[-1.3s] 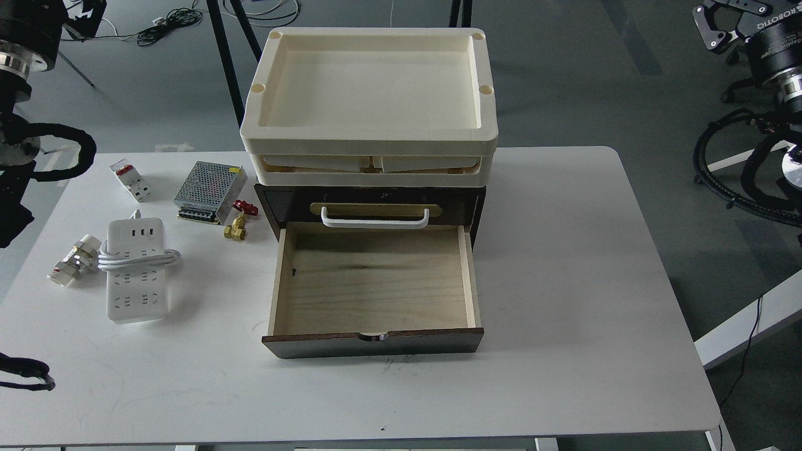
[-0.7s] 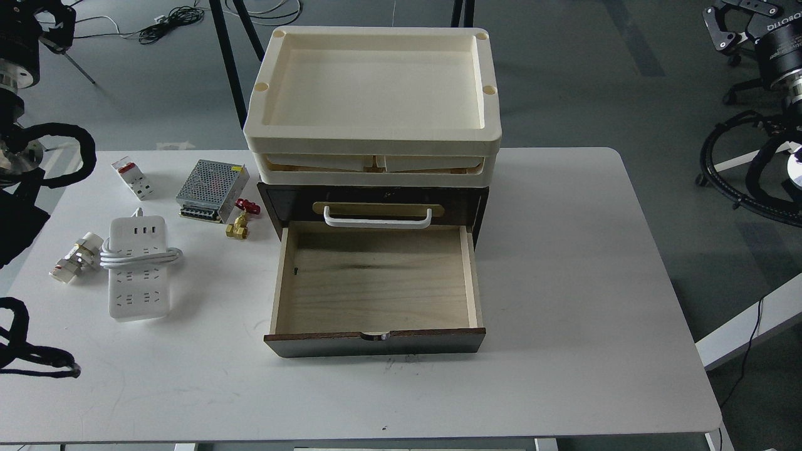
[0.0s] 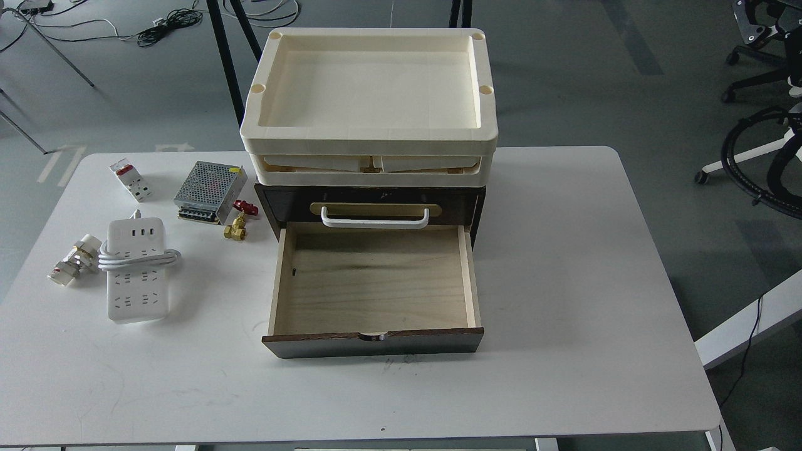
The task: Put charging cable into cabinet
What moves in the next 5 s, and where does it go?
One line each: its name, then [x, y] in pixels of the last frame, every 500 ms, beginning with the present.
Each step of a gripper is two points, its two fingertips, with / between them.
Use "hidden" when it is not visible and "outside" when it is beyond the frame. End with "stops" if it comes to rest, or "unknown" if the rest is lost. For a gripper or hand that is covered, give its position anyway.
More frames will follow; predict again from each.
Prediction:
white power strip with coiled cable: [138, 268] [138, 268] [138, 268] [138, 268] [138, 268] [138, 268] [139, 267] [143, 266] [147, 259] [136, 254] [201, 267]
robot's left gripper: outside [144, 101]/[100, 79] [139, 232]/[103, 187] [154, 260]/[127, 224] [146, 267]/[124, 239] [144, 264]/[129, 242] [136, 261]/[126, 245] [138, 255]/[135, 251] [143, 241]/[143, 241] [113, 218]/[113, 218] [161, 267]/[161, 267]
robot's right gripper: outside outside outside outside outside/[773, 6] outside/[772, 11] outside/[773, 14] outside/[775, 16] outside/[775, 22] outside/[779, 20] outside/[782, 19]

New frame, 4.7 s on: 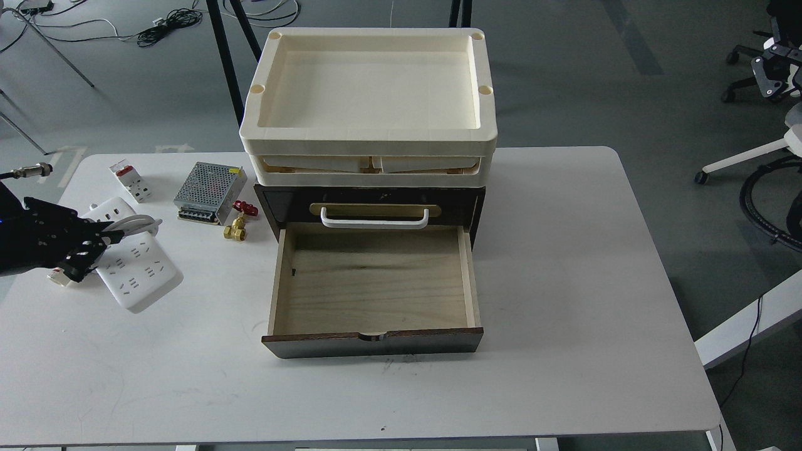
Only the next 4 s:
white power strip with coiled cable: [130, 253] [232, 273] [334, 294] [371, 290] [363, 281] [358, 275] [366, 279] [373, 283] [377, 286]
robot's left gripper: [111, 229]/[111, 229] [191, 284]/[191, 284] [314, 280]/[314, 280] [355, 241]/[355, 241] [340, 258]/[340, 258] [332, 253]/[332, 253] [332, 248]/[324, 260] [318, 220]/[309, 243] [17, 0]/[55, 44]
robot's right gripper: outside/[780, 20] outside/[783, 19] outside/[790, 25] outside/[791, 30] outside/[793, 32] outside/[792, 38] outside/[792, 39] outside/[801, 36] outside

